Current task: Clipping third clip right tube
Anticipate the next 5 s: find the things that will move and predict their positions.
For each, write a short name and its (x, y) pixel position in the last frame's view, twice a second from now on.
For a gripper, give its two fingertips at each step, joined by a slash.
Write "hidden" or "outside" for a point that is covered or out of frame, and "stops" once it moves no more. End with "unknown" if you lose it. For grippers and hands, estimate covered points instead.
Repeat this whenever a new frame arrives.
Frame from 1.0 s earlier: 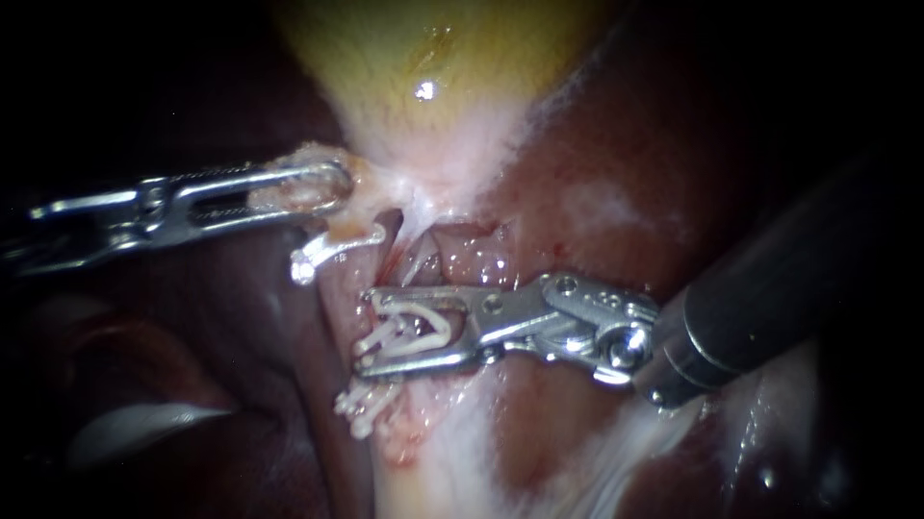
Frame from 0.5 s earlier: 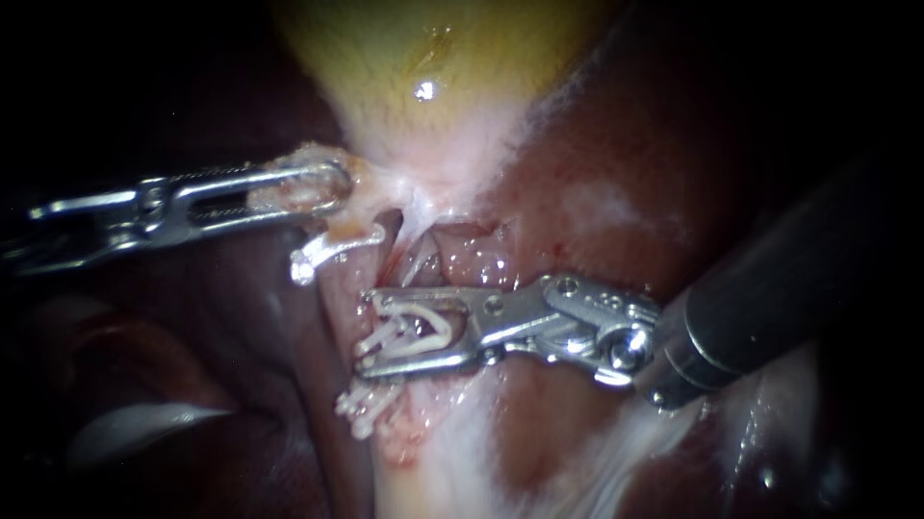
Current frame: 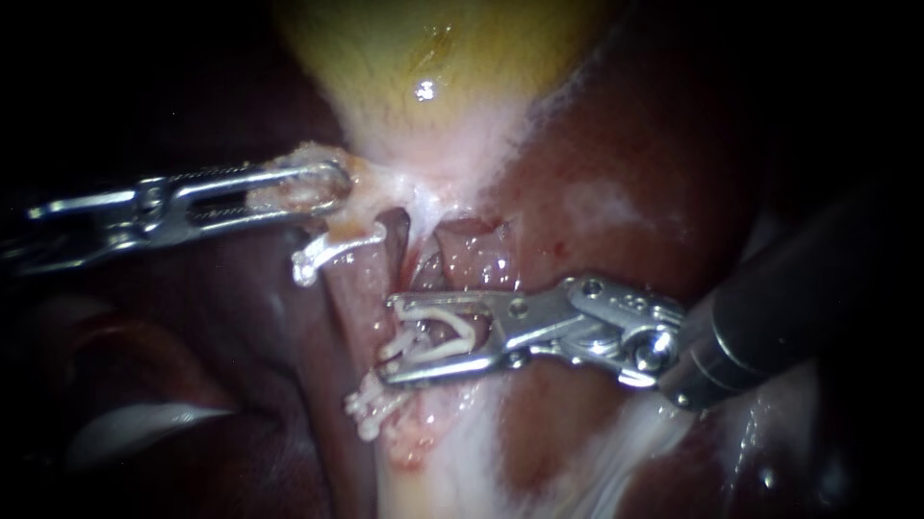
white surgical clip: (435, 332) (475, 326) (504, 311) (518, 301) (518, 298) (517, 294) (501, 293) (473, 294) (446, 294) stops
right gripper: (390, 301)/(380, 375) (426, 296)/(423, 368) (456, 281)/(455, 353) (471, 274)/(470, 346) (471, 271)/(470, 341) (472, 268)/(469, 336) (455, 267)/(452, 334) (427, 267)/(424, 334) (399, 267)/(396, 333) (395, 264)/(395, 331) (392, 261)/(395, 330)

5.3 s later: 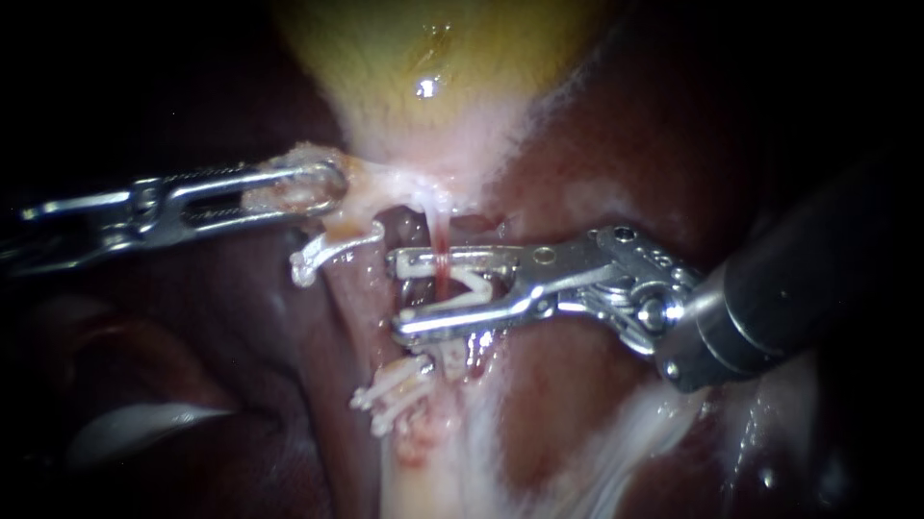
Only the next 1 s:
white surgical clip: (449, 291) (429, 280) (438, 273)
right gripper: (390, 259)/(394, 329) (372, 270)/(371, 293) (381, 265)/(380, 289)

